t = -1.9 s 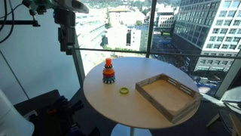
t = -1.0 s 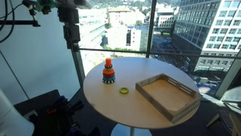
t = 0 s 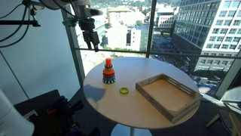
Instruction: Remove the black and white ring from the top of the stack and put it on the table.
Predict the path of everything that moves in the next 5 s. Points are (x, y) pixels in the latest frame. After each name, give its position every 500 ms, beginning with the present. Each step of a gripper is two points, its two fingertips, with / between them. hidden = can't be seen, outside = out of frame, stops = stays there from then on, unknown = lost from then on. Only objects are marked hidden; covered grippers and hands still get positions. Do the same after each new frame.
gripper: (97, 52)/(91, 50) (102, 55)/(95, 52) (102, 55)/(95, 53) (104, 57)/(97, 55) (106, 63)/(99, 59) (107, 65)/(100, 61) (109, 65)/(101, 61) (111, 66)/(104, 62) (112, 67)/(105, 63) (111, 67)/(105, 64) (111, 67)/(106, 65)

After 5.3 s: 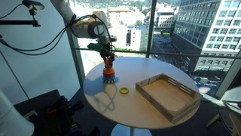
black and white striped ring: (109, 65) (109, 59) (109, 55) (111, 60) (114, 70) (116, 78) (120, 82) (123, 85) (123, 87) stops
gripper: (111, 66)/(106, 63) (111, 61)/(106, 59) (110, 56)/(106, 54) (114, 61)/(110, 58) (116, 73)/(113, 68) (117, 81)/(114, 76) (122, 85)/(119, 80) (124, 87)/(121, 83) (125, 90)/(122, 85) (125, 90)/(121, 83) (122, 89)/(118, 82)

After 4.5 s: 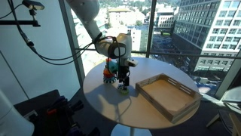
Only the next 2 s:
gripper: (125, 90)/(121, 83) (122, 89)/(117, 82) (119, 81)/(114, 75) (113, 69)/(108, 65) (108, 56)/(102, 53)

